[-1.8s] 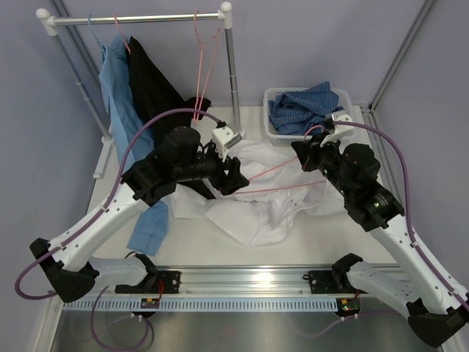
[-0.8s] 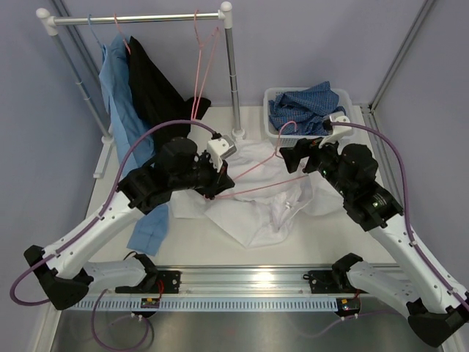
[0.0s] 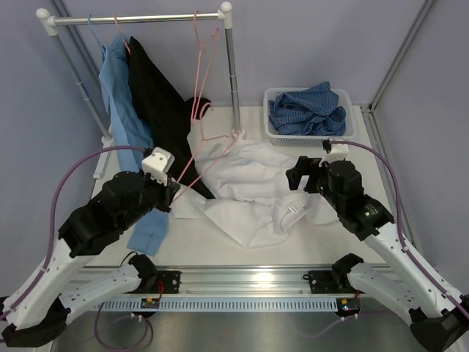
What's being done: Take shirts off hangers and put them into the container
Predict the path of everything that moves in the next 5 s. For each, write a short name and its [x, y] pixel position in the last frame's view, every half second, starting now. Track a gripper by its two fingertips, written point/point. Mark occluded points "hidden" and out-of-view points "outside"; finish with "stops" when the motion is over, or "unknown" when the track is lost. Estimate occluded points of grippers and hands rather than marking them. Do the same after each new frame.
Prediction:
pink wire hanger: [203, 157] [198, 120] [194, 86] [200, 64] [208, 64] [212, 67] [213, 70] [214, 68] stops
white shirt: [251, 192] [251, 192] [251, 192] [251, 192] [251, 192] [251, 192] [251, 192] [251, 192] [251, 192] [253, 193] [262, 196]
robot's left gripper: [180, 185]/[180, 185] [173, 149]/[173, 149] [189, 111]/[190, 111] [197, 86]/[197, 86] [204, 90]/[206, 91] [175, 87]/[206, 88] [151, 126]/[183, 128] [143, 139]/[175, 140] [140, 138]/[173, 139] stops
robot's right gripper: [288, 171]/[313, 171] [290, 173]/[315, 172] [293, 176]/[318, 175] [293, 177]/[318, 177] [293, 178]/[318, 177] [283, 184]/[307, 182] [255, 200]/[277, 193] [241, 197]/[262, 186] [228, 189]/[249, 178] [241, 183]/[243, 182] [283, 147]/[283, 147]

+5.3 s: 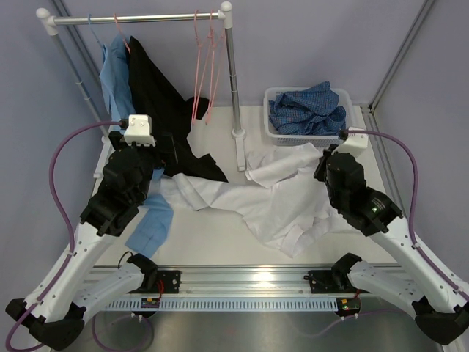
white shirt: [272, 198] [268, 201] [267, 202] [267, 202] [267, 202] [271, 202] [300, 203] [303, 202] [296, 202] [306, 181] [319, 158]
robot's right gripper: [322, 157]/[322, 157] [313, 200]/[328, 207] [251, 182]/[276, 174] [211, 205]/[229, 190] [212, 210]/[229, 198] [235, 198]/[235, 198] [312, 160]/[312, 160] [330, 191]/[334, 192] [311, 201]/[331, 217] [313, 195]/[328, 211] [324, 187]/[324, 187]

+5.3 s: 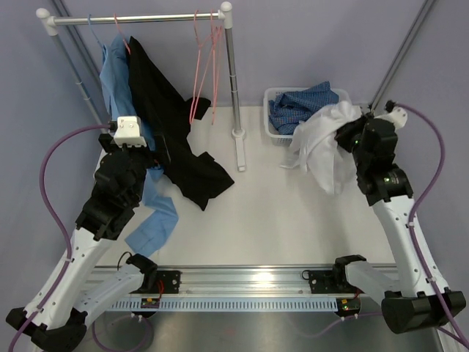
white shirt: [326, 145] [321, 96] [317, 71] [315, 85] [312, 99] [310, 108] [308, 113] [311, 113] [315, 112] [319, 112] [320, 110]
robot's right gripper: [341, 126]/[341, 126] [342, 44]/[342, 44] [338, 15]/[338, 15] [327, 63]/[327, 63] [335, 75]/[335, 75] [319, 99]/[319, 99] [308, 112]/[316, 118] [323, 84]/[341, 93] [291, 120]/[302, 122] [291, 123]/[295, 124] [293, 123]/[300, 125]

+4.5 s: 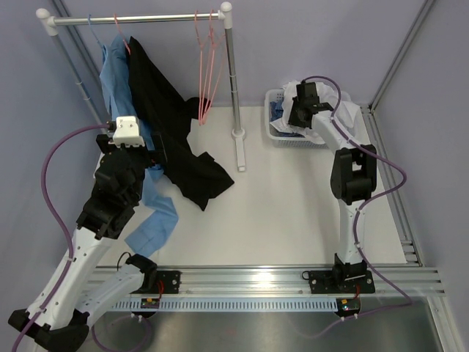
white shirt: [320, 111] [320, 110] [319, 109] [318, 109] [317, 109] [317, 109] [310, 111] stops
robot's right gripper: [292, 122]/[296, 123] [293, 123]/[300, 125] [309, 89]/[322, 92] [307, 142]/[318, 144] [310, 132]/[318, 135] [306, 125]/[314, 127] [307, 114]/[318, 117] [348, 84]/[358, 90] [335, 114]/[345, 121] [329, 119]/[339, 126] [367, 83]/[391, 98]

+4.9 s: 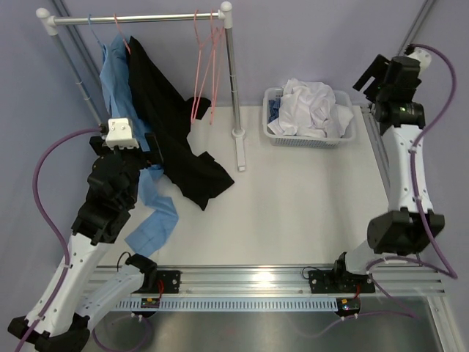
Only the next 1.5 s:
robot's left gripper: [120, 139]/[154, 137] [104, 148]/[139, 144] [104, 186]/[135, 180] [107, 193]/[138, 187]
robot's right gripper: [361, 81]/[384, 95] [385, 129]/[413, 146] [379, 163]/[406, 173] [374, 161]/[402, 170]

